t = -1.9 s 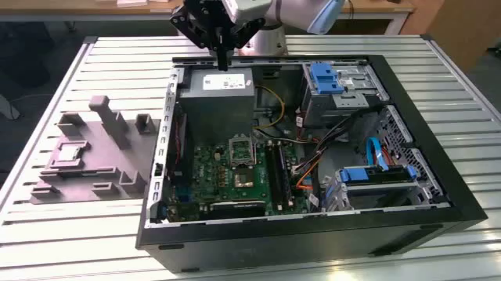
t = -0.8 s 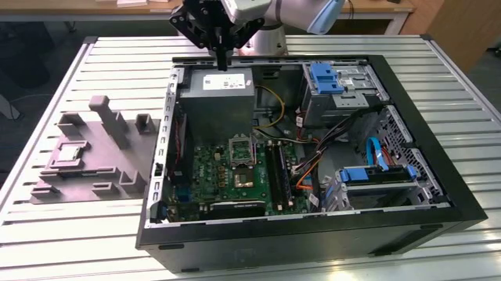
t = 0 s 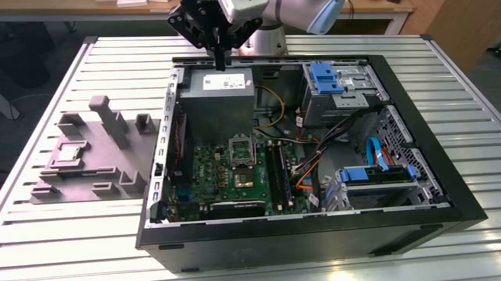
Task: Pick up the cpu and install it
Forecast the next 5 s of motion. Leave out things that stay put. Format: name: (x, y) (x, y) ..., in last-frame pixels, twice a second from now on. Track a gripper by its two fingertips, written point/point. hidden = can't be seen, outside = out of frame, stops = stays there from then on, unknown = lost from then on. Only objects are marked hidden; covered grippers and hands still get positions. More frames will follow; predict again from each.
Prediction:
gripper: (222, 69)/(221, 69) (220, 69)/(220, 69) (219, 69)/(219, 69) (218, 69)/(218, 69) (208, 70)/(208, 70) (208, 70)/(207, 70) (207, 70)/(207, 70) (206, 70)/(205, 70) (200, 71)/(200, 71) (197, 71)/(197, 71) (195, 72)/(195, 72)

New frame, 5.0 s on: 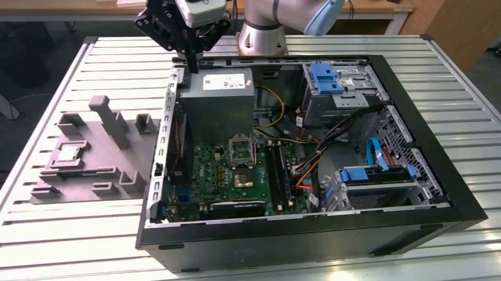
gripper: (195, 72)/(195, 72) (195, 72)/(195, 72) (194, 72)/(194, 72) (190, 72)/(190, 72) (184, 72)/(184, 72) (179, 72)/(178, 72) (171, 73)/(171, 73) (166, 73)/(166, 73) stops

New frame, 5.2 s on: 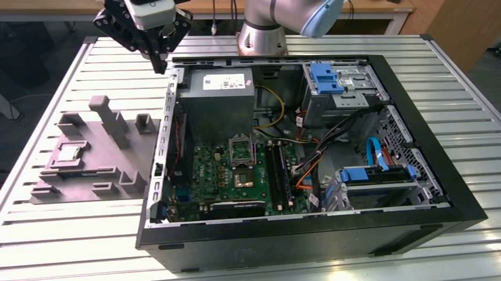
gripper: (162, 73)/(161, 73) (159, 73)/(159, 73) (156, 73)/(156, 73) (154, 74)/(154, 74) (152, 74)/(152, 74) (151, 74)/(150, 74) (149, 74)/(148, 74) (147, 74)/(147, 74) (146, 74)/(145, 74) stops

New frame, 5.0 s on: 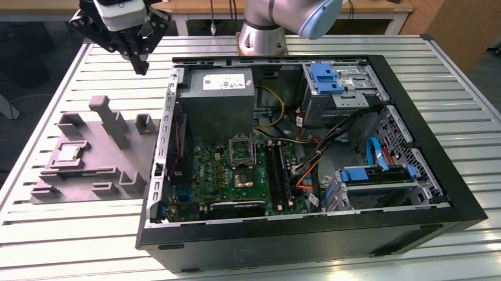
gripper: (143, 74)/(142, 74) (141, 75)/(141, 75) (140, 75)/(139, 75) (139, 75)/(138, 75) (137, 75)/(137, 75) (136, 75)/(136, 75) (134, 75)/(134, 75) (133, 75)/(132, 75) (131, 75)/(131, 75) stops

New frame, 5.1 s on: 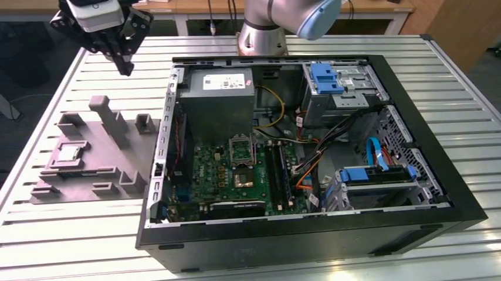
gripper: (128, 76)/(127, 76) (126, 76)/(126, 76) (124, 76)/(124, 76) (123, 76)/(123, 76) (123, 76)/(122, 76) (122, 76)/(121, 76) (119, 76)/(119, 76) stops

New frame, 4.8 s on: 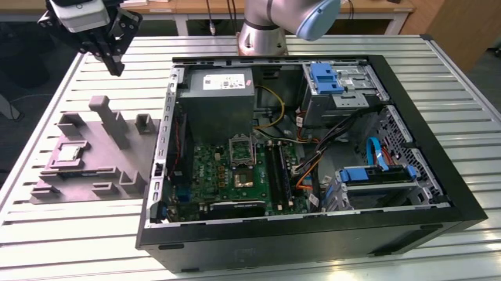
gripper: (118, 76)/(118, 76) (117, 76)/(117, 76) (116, 76)/(115, 76) (114, 76)/(114, 76) (113, 76)/(112, 76) (111, 76)/(111, 76) (110, 77)/(109, 77) (108, 77)/(108, 77) (107, 77)/(106, 77) stops

